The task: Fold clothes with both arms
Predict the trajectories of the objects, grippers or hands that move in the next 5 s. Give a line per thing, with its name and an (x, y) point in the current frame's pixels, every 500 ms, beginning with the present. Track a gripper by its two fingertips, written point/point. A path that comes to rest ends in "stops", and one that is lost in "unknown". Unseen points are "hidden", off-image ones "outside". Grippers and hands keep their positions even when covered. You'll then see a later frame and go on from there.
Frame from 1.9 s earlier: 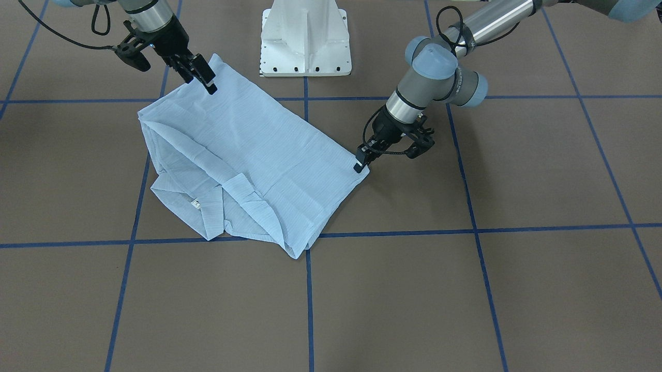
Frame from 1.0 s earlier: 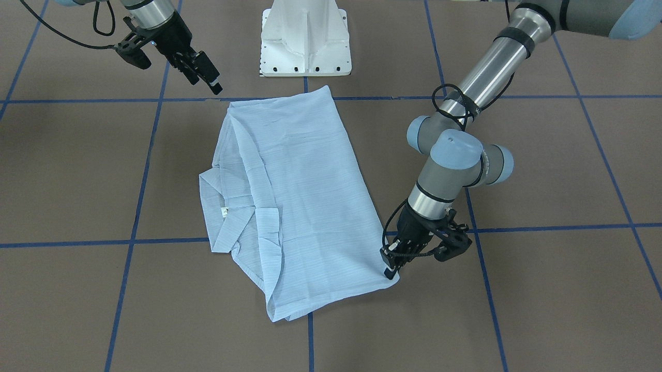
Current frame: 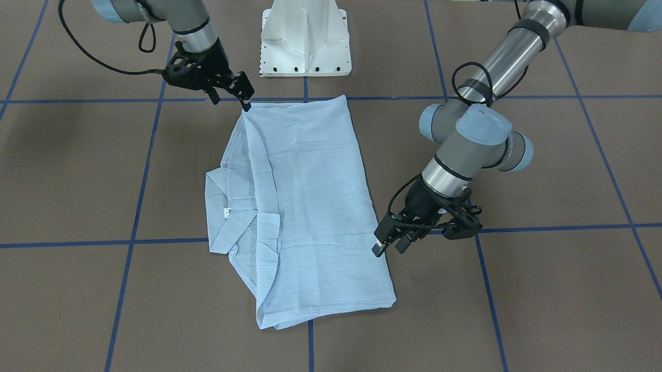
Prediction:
robot's left gripper: (397, 251)/(376, 254) (406, 240)/(385, 241) (423, 225)/(403, 225) (434, 220)/(415, 220) (439, 220)/(420, 219) (440, 217)/(421, 215) (440, 213)/(420, 212) (442, 211)/(423, 211) stops
robot's right gripper: (249, 110)/(220, 104) (266, 109)/(232, 113) (262, 121)/(230, 129) (251, 134)/(219, 143) (217, 134)/(183, 141) (209, 128)/(174, 134) (245, 116)/(211, 113) (260, 109)/(237, 93) (258, 111)/(242, 92) (262, 119)/(246, 101) (260, 121)/(245, 103)

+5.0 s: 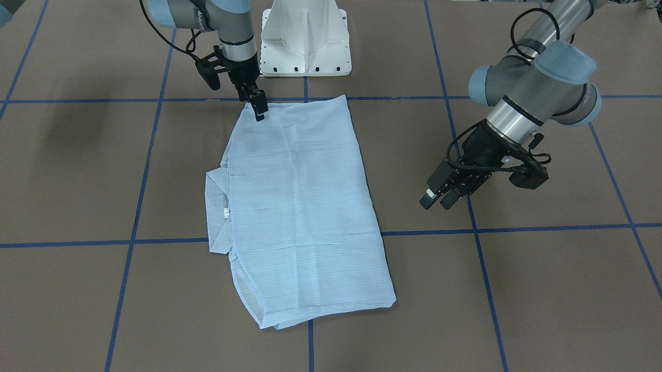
robot's left gripper: (442, 208)/(423, 207) (442, 207)/(423, 206) (442, 206)/(423, 205) (442, 206)/(423, 204) (443, 205)/(424, 204) (432, 185)/(417, 187) (397, 137)/(385, 141) (369, 112)/(358, 118) (357, 95)/(347, 102) (353, 94)/(345, 100) (351, 96)/(346, 100)
robot's right gripper: (260, 121)/(245, 103) (259, 121)/(244, 104) (258, 122)/(244, 106) (256, 120)/(247, 110) (254, 114)/(253, 113) (256, 110)/(255, 110) (258, 105)/(258, 105) (259, 98)/(259, 98) stops

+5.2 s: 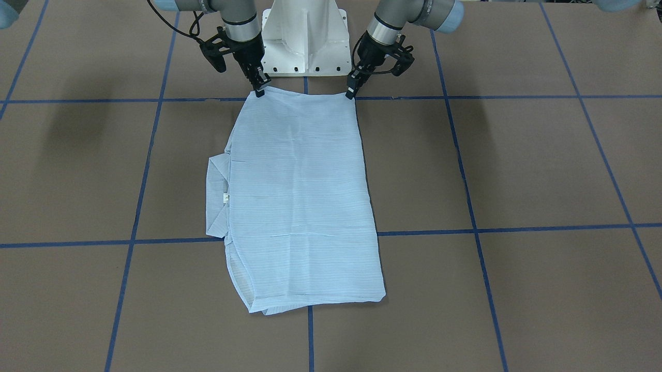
light blue shirt: (297, 203) (297, 202) (296, 206) (296, 210) (297, 218) (299, 230) (300, 235) stops
robot's left gripper: (350, 97)/(346, 100) (346, 94)/(346, 95) (339, 71)/(339, 71) (354, 99)/(354, 99) (363, 159)/(363, 159) (369, 219)/(369, 219) (378, 260)/(378, 260) (387, 277)/(382, 282) (405, 273)/(383, 289) (456, 261)/(425, 266) (562, 241)/(522, 234)
robot's right gripper: (260, 97)/(260, 97) (261, 95)/(261, 94) (254, 82)/(254, 82) (243, 107)/(242, 107) (241, 164)/(240, 164) (252, 224)/(251, 224) (258, 259)/(257, 258) (262, 282)/(254, 276) (245, 309)/(213, 288) (157, 313)/(120, 297) (33, 289)/outside

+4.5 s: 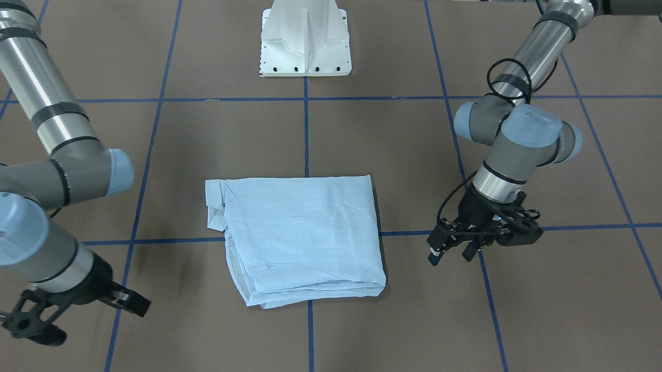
robot's left gripper: (462, 260)/(431, 264) (571, 239)/(531, 231) (660, 197)/(617, 185) outside/(647, 160) outside/(652, 154) outside/(655, 143) outside/(655, 142) outside/(655, 142) outside/(654, 141) outside/(654, 142) outside
robot's right gripper: (148, 312)/(111, 297) (24, 286)/outside outside outside outside outside outside outside outside outside outside

